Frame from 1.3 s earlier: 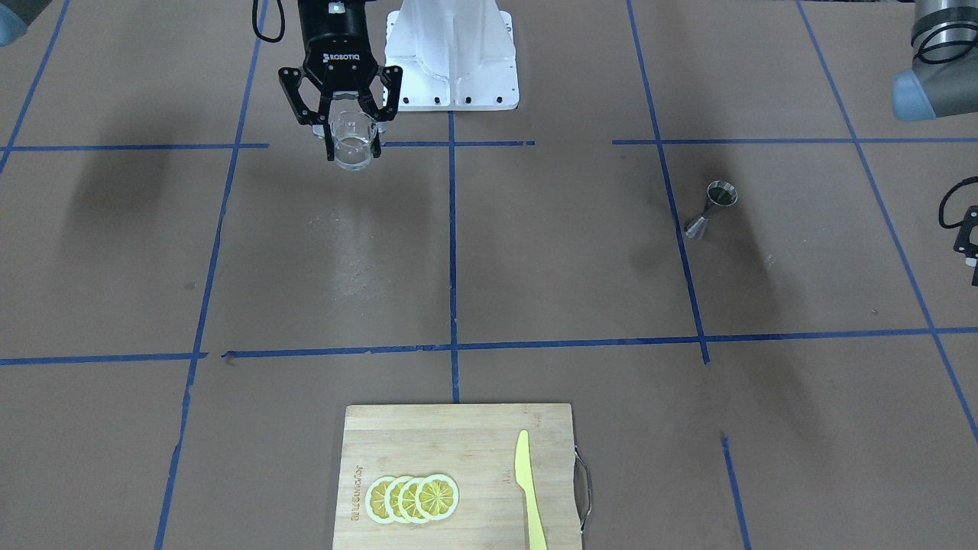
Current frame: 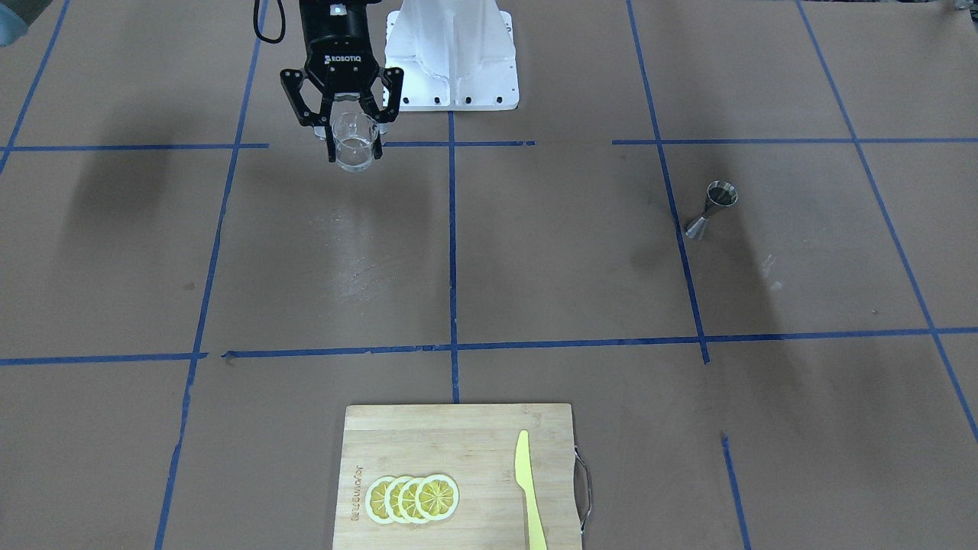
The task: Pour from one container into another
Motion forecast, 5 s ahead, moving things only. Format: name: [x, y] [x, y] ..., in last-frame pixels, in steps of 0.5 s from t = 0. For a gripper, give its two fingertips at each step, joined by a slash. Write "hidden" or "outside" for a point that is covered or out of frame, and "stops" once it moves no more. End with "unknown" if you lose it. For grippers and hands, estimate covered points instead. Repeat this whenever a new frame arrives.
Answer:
small clear glass cup: [353, 144] [321, 160] [289, 177] [257, 194] [222, 224] [194, 249] stops
robot's right gripper: [376, 168]/[337, 170] [375, 169]/[337, 171] [343, 184]/[305, 187] [276, 221]/[240, 224] [230, 261]/[197, 264] [214, 269]/[181, 271] [208, 271]/[175, 272] [212, 273]/[181, 274] [219, 270]/[188, 272] stops

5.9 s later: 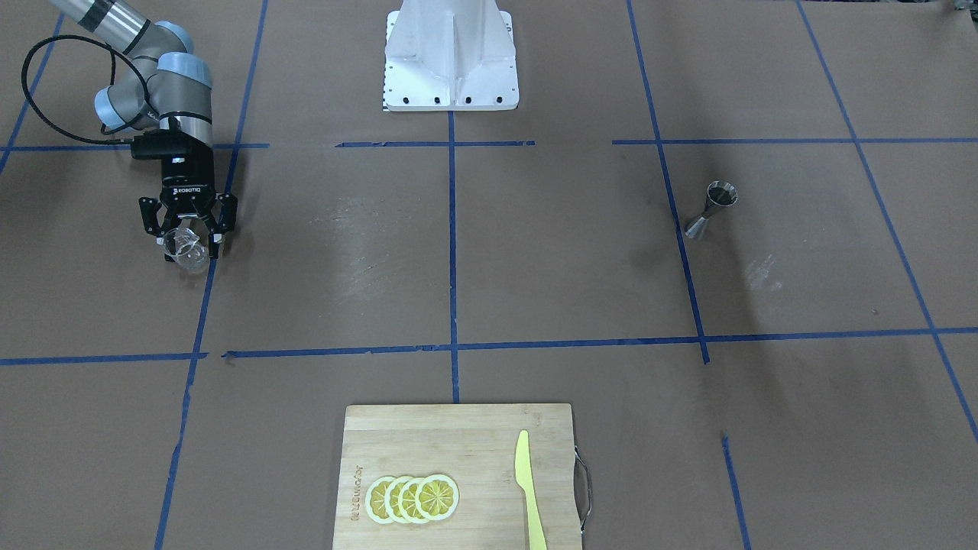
robot's right gripper: [215, 263]/[180, 266] [224, 257]/[170, 260] [219, 256]/[163, 259] [212, 250]/[154, 251] [208, 248]/[146, 249] [115, 307]/[38, 303] [1, 364]/outside outside outside outside outside

